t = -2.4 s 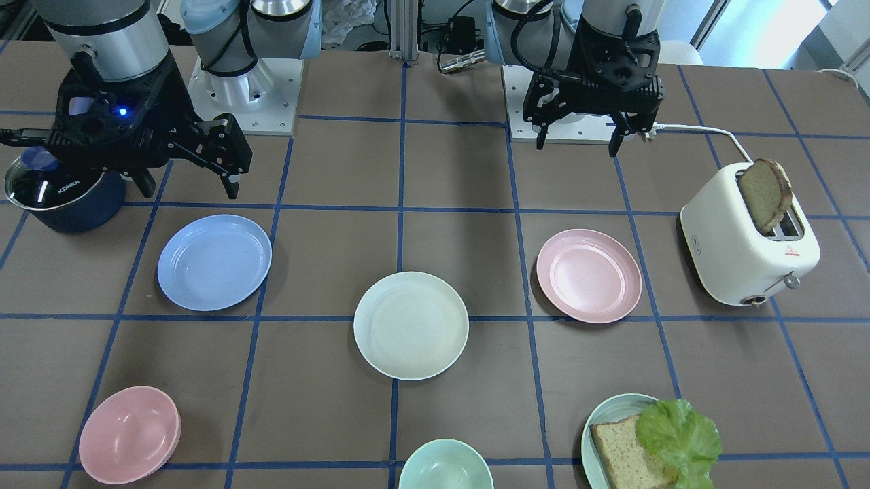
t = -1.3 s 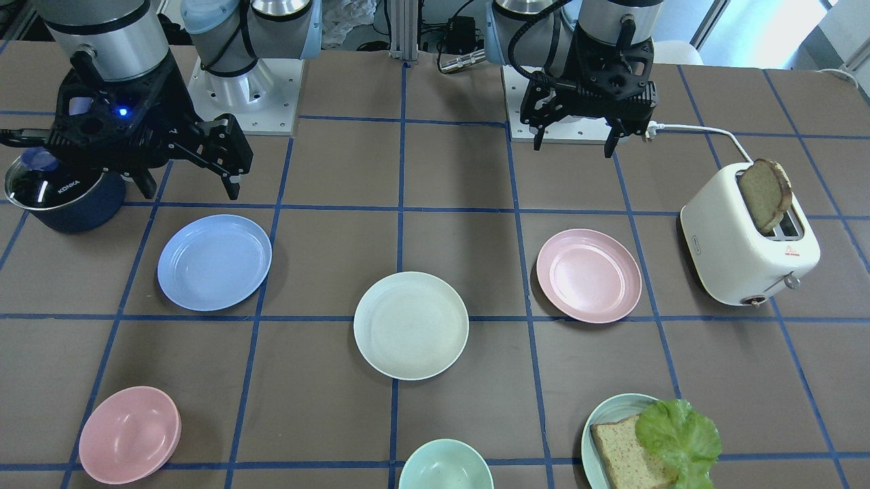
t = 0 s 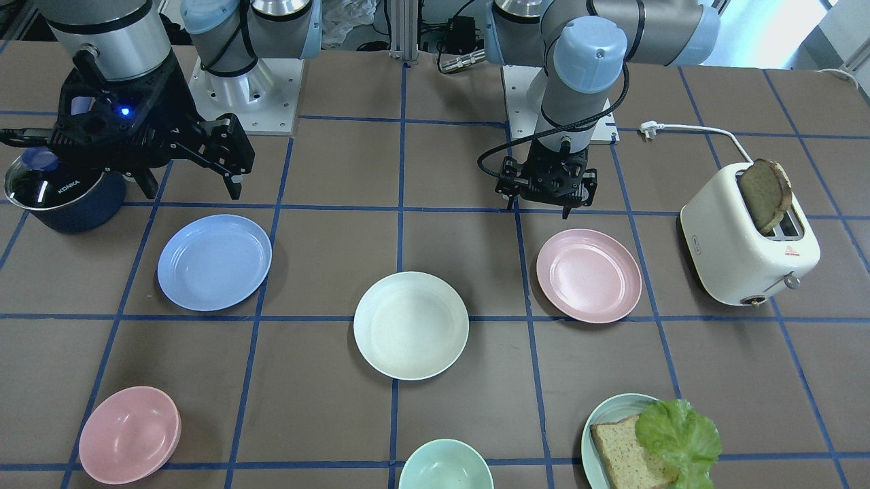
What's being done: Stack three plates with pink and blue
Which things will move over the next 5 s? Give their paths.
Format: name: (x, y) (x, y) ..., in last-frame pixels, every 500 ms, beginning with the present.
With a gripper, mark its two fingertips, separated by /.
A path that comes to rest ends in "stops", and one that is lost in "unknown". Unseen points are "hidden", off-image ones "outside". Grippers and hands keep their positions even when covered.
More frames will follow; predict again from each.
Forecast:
pink plate: (589, 276) (589, 276) (589, 276) (589, 276) (589, 276) (589, 276) (589, 276) (591, 276) (595, 278) (599, 282) (602, 287)
robot's left gripper: (562, 216)/(512, 208) (558, 233)/(509, 226) (562, 247)/(514, 244) (561, 258)/(514, 258) (555, 266)/(515, 266) (549, 272)/(519, 272) (551, 275)/(528, 274) (549, 276)/(533, 276) (546, 276)/(544, 276) (556, 279)/(554, 280) (553, 281)/(550, 281)
robot's right gripper: (236, 195)/(160, 195) (236, 195)/(160, 195) (222, 203)/(148, 202) (180, 218)/(115, 213) (144, 228)/(85, 222) (147, 260)/(92, 256) (172, 260)/(123, 257) (180, 257)/(135, 253) (184, 262)/(146, 260) (183, 267)/(151, 265) (171, 265)/(168, 265)

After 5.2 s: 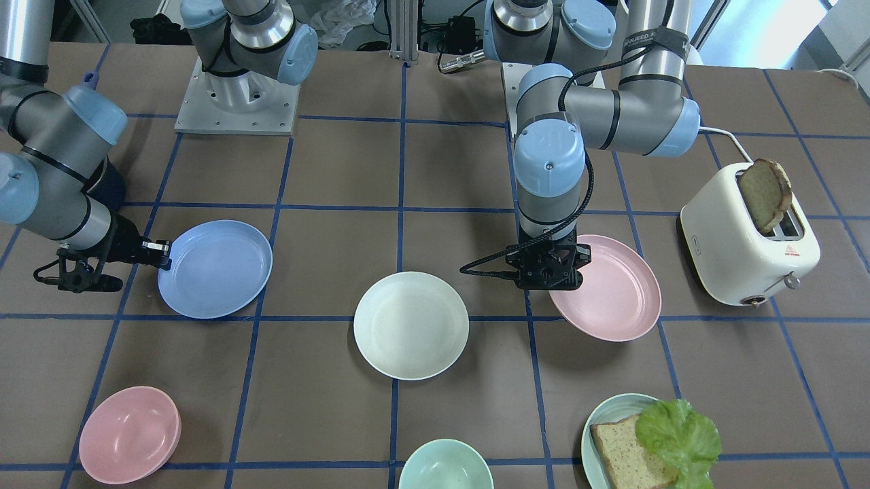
pink plate: (604, 288) (592, 286) (538, 292) (472, 306) (438, 317) (430, 316) (422, 314) (418, 315) (414, 317) stops
blue plate: (215, 269) (210, 270) (199, 270) (192, 270) (192, 270) (194, 270) (196, 269) (196, 272) (196, 275) (196, 279) (204, 280)
robot's left gripper: (549, 281)/(546, 281) (525, 278)/(522, 278) (476, 279)/(473, 279) (410, 297)/(407, 297) (377, 310)/(375, 310) (372, 314)/(369, 314) (370, 313)/(368, 314) (361, 312)/(359, 312) (358, 317)/(356, 317) stops
robot's right gripper: (170, 265)/(168, 265) (158, 263)/(155, 263) (142, 262)/(139, 262) (138, 263)/(136, 263) (139, 262)/(137, 262) (142, 261)/(140, 261) (143, 261)/(141, 261) (139, 260)/(137, 260) (137, 265)/(135, 265) (145, 269)/(143, 269) (147, 270)/(145, 270)

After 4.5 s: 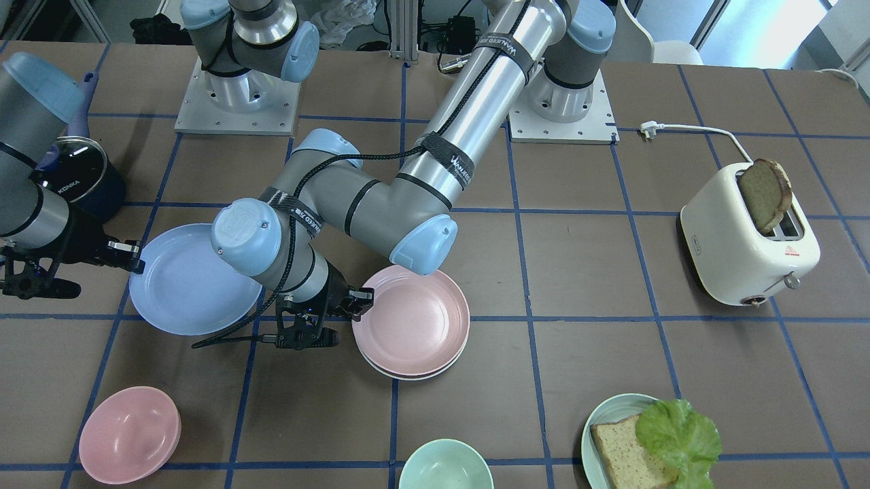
blue plate: (196, 278) (203, 280) (210, 281) (223, 282) (256, 281) (296, 286) (340, 299) (384, 311) (392, 317) (407, 321) (411, 322)
robot's left gripper: (358, 318)/(356, 318) (359, 318)/(357, 319) (370, 317)/(346, 319) (378, 305)/(328, 309) (387, 275)/(329, 280) (430, 247)/(363, 249) (484, 215)/(410, 214) (521, 195)/(447, 192) (541, 173)/(472, 170) (566, 151)/(502, 147) (598, 141)/(531, 137)
robot's right gripper: (145, 269)/(143, 269) (147, 270)/(145, 270) (148, 270)/(146, 270) (168, 270)/(166, 270) (194, 268)/(192, 268) (243, 266)/(240, 266) (289, 270)/(287, 270) (329, 290)/(327, 289) (340, 295)/(338, 295) (355, 294)/(345, 292) (352, 311)/(302, 301)

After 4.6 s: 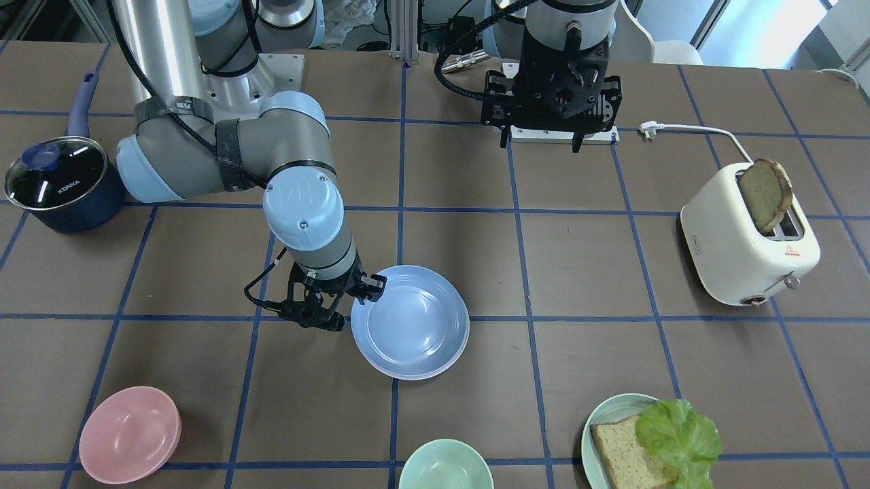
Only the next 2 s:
robot's left gripper: (571, 149)/(506, 145) (604, 138)/(536, 134) (603, 142)/(534, 136) (595, 147)/(526, 139) (604, 149)/(535, 143)
robot's right gripper: (359, 296)/(340, 291) (343, 313)/(287, 304) (277, 265)/(210, 267) (233, 204)/(163, 208) (228, 194)/(157, 195)

